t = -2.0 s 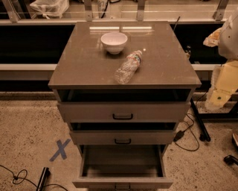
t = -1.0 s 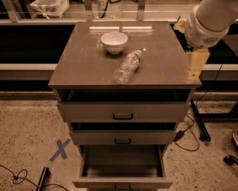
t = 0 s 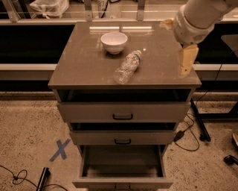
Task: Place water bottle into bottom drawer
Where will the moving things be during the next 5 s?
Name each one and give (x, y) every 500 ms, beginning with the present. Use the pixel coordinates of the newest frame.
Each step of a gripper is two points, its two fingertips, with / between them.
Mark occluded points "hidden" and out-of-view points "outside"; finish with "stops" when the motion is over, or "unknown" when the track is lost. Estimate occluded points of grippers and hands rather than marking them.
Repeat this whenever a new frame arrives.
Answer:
clear plastic water bottle: (128, 67) (127, 67) (128, 67) (132, 68) (135, 68) (137, 67) (142, 59) (169, 48) (213, 54) (214, 56) (221, 70)
robot gripper with yellow fingers: (160, 25)/(182, 76) (136, 30)/(169, 72) (122, 44)/(164, 73) (121, 65)/(158, 79) (122, 72)/(152, 79) (125, 73)/(147, 77) (127, 63)/(147, 70) (151, 48)/(170, 61) (190, 52)/(206, 70) (193, 53)/(207, 72) (201, 64)/(210, 83)

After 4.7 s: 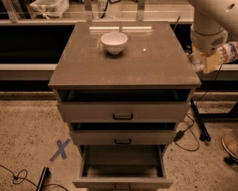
clear plastic water bottle: (215, 56) (217, 79) (207, 103) (201, 104) (185, 107) (164, 111) (144, 115) (143, 124) (140, 140) (137, 147) (136, 149)
robot gripper with yellow fingers: (193, 53)/(207, 72) (198, 71)/(206, 90) (188, 93)/(193, 110) (184, 94)/(188, 111) (170, 97)/(173, 114) (152, 101)/(154, 117) (134, 105)/(136, 121) (133, 114)/(134, 129) (131, 130)/(131, 143) (128, 138)/(128, 151) (127, 140)/(126, 153)

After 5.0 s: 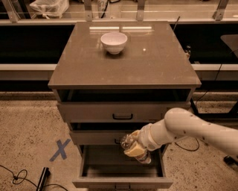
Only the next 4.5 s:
clear plastic water bottle: (136, 149) (131, 157) (128, 157) (129, 159) (130, 161) (131, 163) (131, 164) (125, 167) (120, 169) (116, 171)
robot gripper with yellow fingers: (127, 140)/(126, 153) (121, 150)/(122, 163) (118, 151)/(119, 163) (120, 153)/(120, 164) (122, 155)/(122, 165) (123, 156)/(123, 167) (124, 157)/(124, 168) (126, 153)/(124, 172) (128, 150)/(124, 176) (130, 148)/(125, 178)

